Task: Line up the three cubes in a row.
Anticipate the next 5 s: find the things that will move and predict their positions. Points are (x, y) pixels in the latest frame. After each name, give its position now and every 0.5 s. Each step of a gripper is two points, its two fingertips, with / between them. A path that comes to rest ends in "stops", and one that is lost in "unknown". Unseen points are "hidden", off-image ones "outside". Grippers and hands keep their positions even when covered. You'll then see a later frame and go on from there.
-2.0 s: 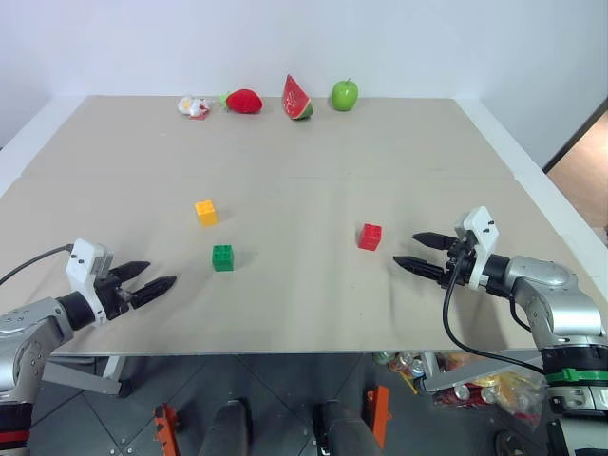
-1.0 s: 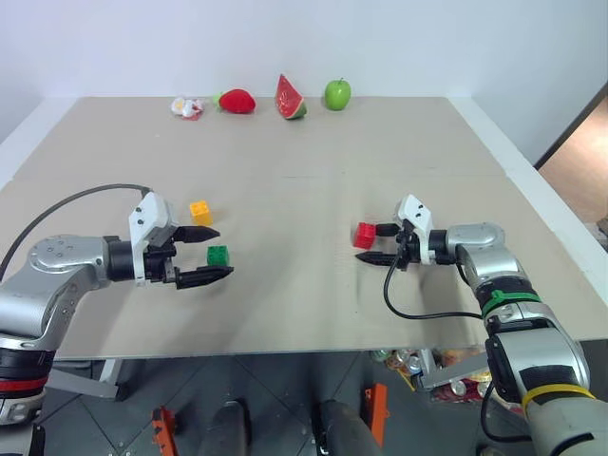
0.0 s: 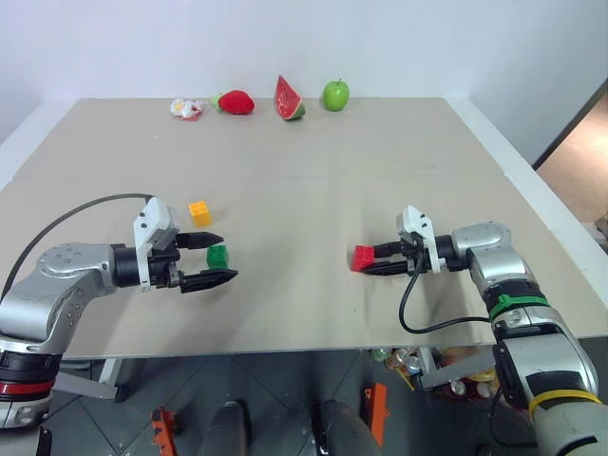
red cube: (363, 258) (370, 261) (366, 261) (368, 262) (376, 263) stops
green cube: (217, 257) (217, 257) (215, 257) (218, 256) (223, 255) (224, 254) (226, 254) (223, 254) (251, 252) (300, 256) (319, 257)
yellow cube: (199, 214) (199, 214) (197, 214) (201, 213) (207, 211) (207, 211) (210, 211) (206, 211) (215, 209) (206, 211) (206, 212)
left gripper: (224, 239)/(238, 273) (220, 237)/(236, 268) (213, 241)/(229, 270) (177, 250)/(197, 274) (189, 255)/(207, 282) (210, 249)/(225, 275) (224, 242)/(240, 270) (221, 244)/(237, 267) (250, 246)/(259, 262) (300, 246)/(304, 266) (317, 247)/(321, 268)
right gripper: (366, 251)/(359, 270) (373, 253)/(367, 273) (369, 250)/(364, 285) (382, 237)/(382, 273) (349, 230)/(353, 273) (342, 232)/(345, 274) (345, 231)/(345, 272) (345, 229)/(344, 270) (346, 221)/(344, 261) (401, 233)/(391, 268) (410, 230)/(397, 263)

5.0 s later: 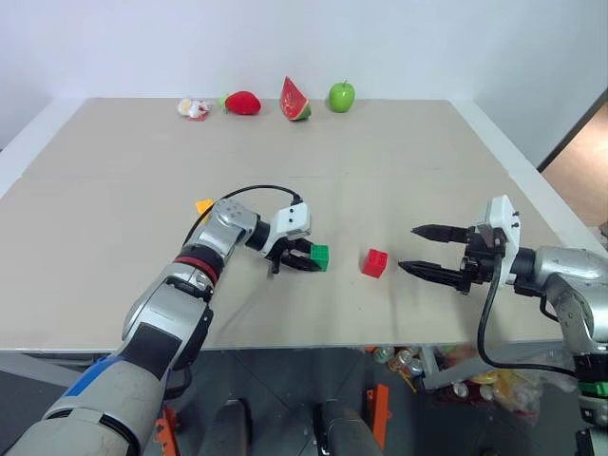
yellow cube: (206, 212) (207, 212) (199, 213) (203, 212) (202, 212) (201, 212) (201, 212) (201, 211) (217, 210) (239, 224) (259, 239)
left gripper: (317, 247)/(321, 268) (313, 236)/(317, 268) (250, 249)/(249, 284) (182, 233)/(203, 256) (172, 215)/(197, 234) (182, 210)/(206, 228) (189, 207)/(213, 224) (195, 207)/(217, 220) (214, 206)/(230, 219) (237, 218)/(250, 236) (257, 233)/(269, 251)
right gripper: (410, 230)/(397, 263) (407, 222)/(393, 256) (397, 213)/(385, 247) (331, 192)/(318, 230) (316, 193)/(303, 232) (316, 194)/(303, 232) (318, 195)/(304, 233) (322, 193)/(307, 231) (326, 194)/(312, 233) (361, 215)/(350, 255) (401, 226)/(389, 264)

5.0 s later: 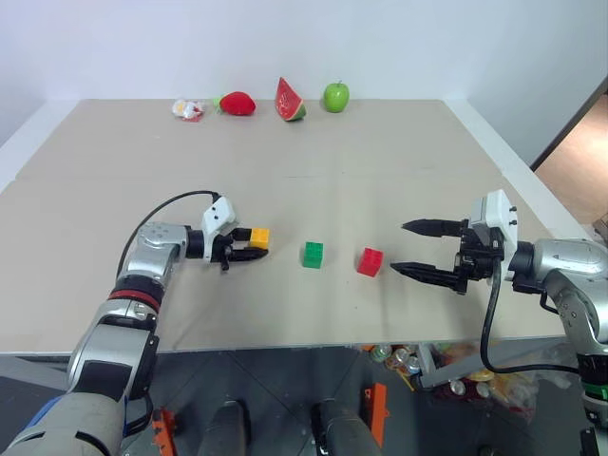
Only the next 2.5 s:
yellow cube: (259, 239) (262, 244) (257, 247) stops
left gripper: (257, 233)/(269, 251) (260, 237)/(272, 256) (256, 241)/(267, 258) (252, 241)/(264, 260) (231, 242)/(245, 268) (176, 247)/(193, 269)

